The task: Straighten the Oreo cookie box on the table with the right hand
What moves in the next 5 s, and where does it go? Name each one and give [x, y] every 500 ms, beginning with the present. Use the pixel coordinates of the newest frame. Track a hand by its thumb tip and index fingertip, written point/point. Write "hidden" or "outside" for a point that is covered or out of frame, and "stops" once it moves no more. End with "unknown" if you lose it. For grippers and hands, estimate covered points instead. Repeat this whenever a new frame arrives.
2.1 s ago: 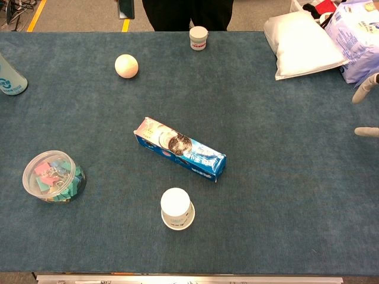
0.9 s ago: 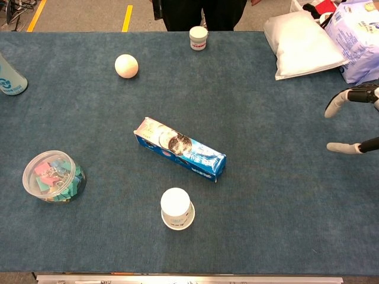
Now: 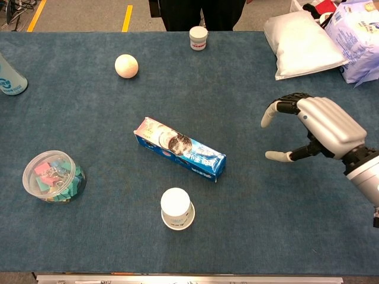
five-fingered robot hand: [266, 154]/[263, 125] [246, 179]/[239, 150] [237, 186]/[229, 161] [231, 191]/[222, 170] [227, 195]/[218, 177] [227, 197]/[218, 181] [232, 194]/[223, 179] [242, 185]/[233, 170] [245, 178]/[236, 163] [222, 198]/[213, 183] [222, 206]/[212, 193]

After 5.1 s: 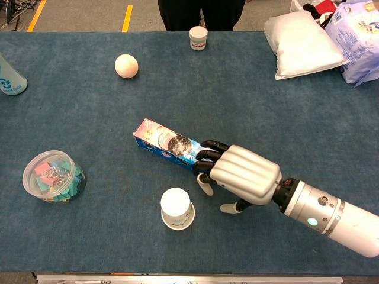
blue and pink Oreo cookie box: [179, 150] [181, 146] [183, 139] stops
five-fingered robot hand: [221, 208]/[211, 194] [231, 200]/[221, 187] [246, 183]/[237, 169] [245, 168]/[238, 151] [234, 155]/[231, 137] [231, 151]/[221, 117] [225, 151]/[216, 112] [223, 152]/[218, 120] [224, 153]/[219, 120] [224, 155]/[221, 124] [224, 154]/[218, 116]

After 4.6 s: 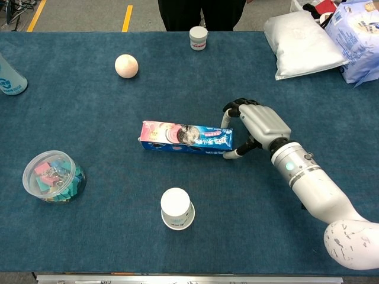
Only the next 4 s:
five-fingered robot hand: [224, 156]/[223, 128] [224, 154]/[216, 111] [221, 159]/[214, 114] [219, 156]/[216, 127] [218, 156]/[217, 130] [220, 158]/[215, 116] [226, 159]/[216, 104] [272, 165]/[249, 112] [329, 164]/[307, 120]

